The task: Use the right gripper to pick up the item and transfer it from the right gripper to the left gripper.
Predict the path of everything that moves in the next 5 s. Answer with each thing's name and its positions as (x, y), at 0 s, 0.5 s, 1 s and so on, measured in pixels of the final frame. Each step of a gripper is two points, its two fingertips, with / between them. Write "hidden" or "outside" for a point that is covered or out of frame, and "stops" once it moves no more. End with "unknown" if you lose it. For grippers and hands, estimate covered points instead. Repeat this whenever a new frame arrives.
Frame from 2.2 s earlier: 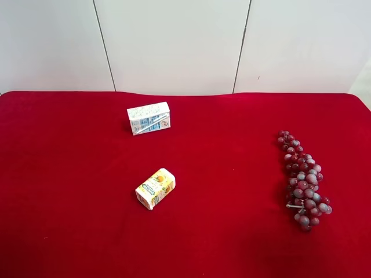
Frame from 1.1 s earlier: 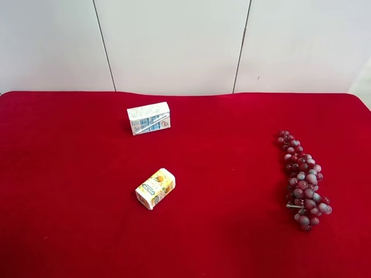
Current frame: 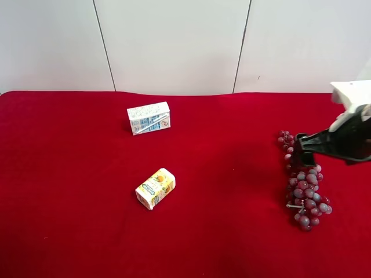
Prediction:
bunch of red grapes: (304, 182) (304, 182) (304, 182) (303, 181) (283, 126) (233, 52) (201, 31) (198, 33) (198, 33) (198, 31) (195, 32)
left gripper: outside outside outside outside outside outside outside outside outside (75, 79)/(3, 29) (116, 81)/(66, 35)
right gripper: (303, 166)/(349, 163) (281, 191)/(328, 188) (287, 195)/(319, 193) (292, 195)/(311, 194) (267, 132)/(284, 126) (211, 46)/(223, 32) (176, 6)/(185, 0) (175, 9)/(182, 0) (174, 7)/(181, 0) (173, 3)/(181, 0) (170, 3)/(178, 0)

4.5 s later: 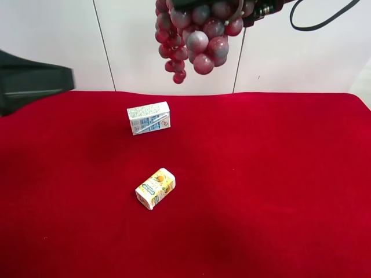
bunch of red grapes: (198, 31) (195, 32) (192, 34) (186, 35) (185, 35) (185, 41) (185, 46) (171, 50) (148, 51) (124, 53) (109, 78)
left gripper: (74, 79)/(0, 29) (114, 81)/(63, 34) (154, 83)/(126, 40) (175, 54)/(151, 9) (175, 49)/(163, 30) (175, 48)/(164, 31) (174, 48)/(164, 31) (162, 51)/(153, 36) (142, 56)/(136, 43) (122, 62)/(118, 51) (112, 87)/(108, 77)
right gripper: (173, 3)/(181, 0) (170, 3)/(179, 0) (168, 2)/(176, 0) (159, 5)/(170, 0) (159, 6)/(169, 0) (170, 3)/(182, 6) (181, 1)/(195, 12) outside outside outside outside

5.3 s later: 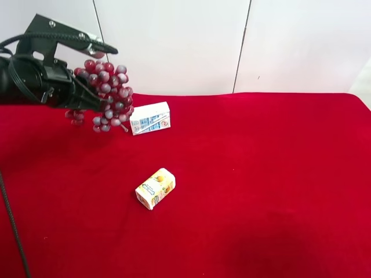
bunch of red grapes: (103, 95) (95, 109) (100, 133) (102, 135) stops
left gripper: (106, 106)/(103, 97) (101, 120)/(98, 111) (105, 143)/(103, 134) (102, 147)/(106, 132) (99, 150)/(108, 131) (96, 143)/(105, 124) (78, 110)/(88, 89) (40, 79)/(52, 56) (10, 60)/(18, 37) (2, 56)/(11, 30) (9, 48)/(18, 23)

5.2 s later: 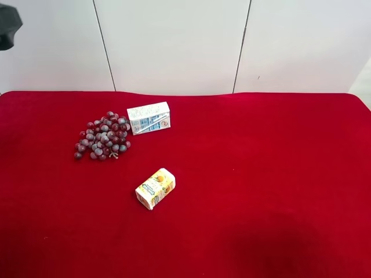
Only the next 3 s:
left gripper: (12, 43)/(21, 19) (22, 61)/(15, 48) (28, 73)/(12, 68) outside outside outside outside

